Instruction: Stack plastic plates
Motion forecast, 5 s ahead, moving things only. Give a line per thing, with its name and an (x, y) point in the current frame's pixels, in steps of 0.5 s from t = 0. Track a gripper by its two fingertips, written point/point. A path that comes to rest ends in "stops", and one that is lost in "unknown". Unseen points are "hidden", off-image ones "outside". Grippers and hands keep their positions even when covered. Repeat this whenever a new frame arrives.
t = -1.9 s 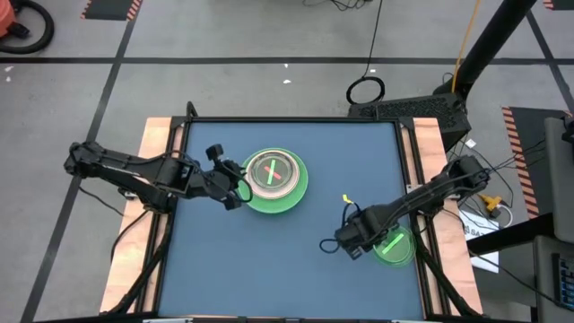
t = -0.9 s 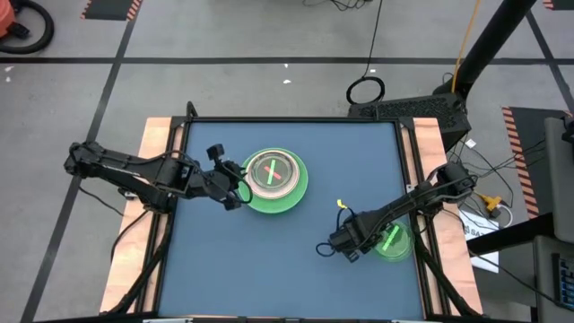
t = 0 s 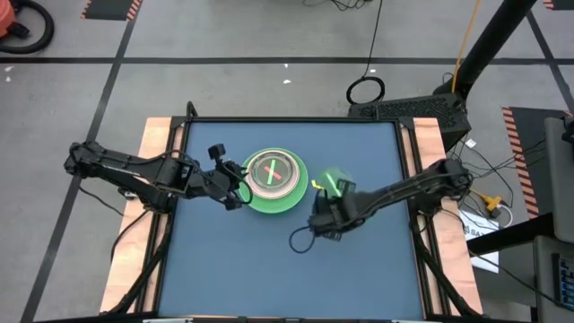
translucent green plastic plate: (334, 186) (283, 170) (273, 166) (271, 165) (271, 165) (270, 166) (270, 166) (270, 166) (270, 168) (272, 174) (272, 174)
robot's left gripper: (248, 169)/(249, 172) (248, 169)/(249, 172) (248, 169)/(249, 172) (248, 169)/(249, 172) (248, 169)/(249, 172) (250, 168)/(251, 172) (250, 168)/(251, 172) (250, 168)/(251, 172) (250, 168)/(251, 172) (250, 168)/(251, 172) (244, 185)/(245, 189)
robot's right gripper: (335, 206)/(335, 206) (301, 186)/(301, 186) (288, 182)/(288, 179) (293, 189)/(293, 183) (276, 168)/(279, 163) (277, 166)/(280, 161) (278, 180)/(280, 175) (279, 183)/(281, 178) (279, 176)/(281, 171) (276, 183)/(278, 178) (296, 185)/(297, 179)

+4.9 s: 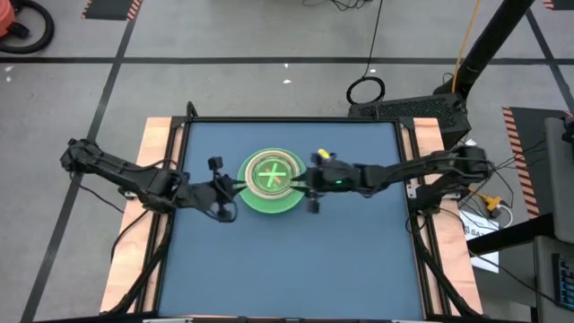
robot's left gripper: (248, 181)/(248, 185) (232, 183)/(232, 187) (214, 164)/(215, 168) (217, 169)/(218, 172) (217, 174)/(218, 177) stops
robot's right gripper: (287, 185)/(288, 179) (329, 181)/(329, 175) (353, 175)/(354, 169) (354, 176)/(356, 171) (354, 181)/(356, 176) stops

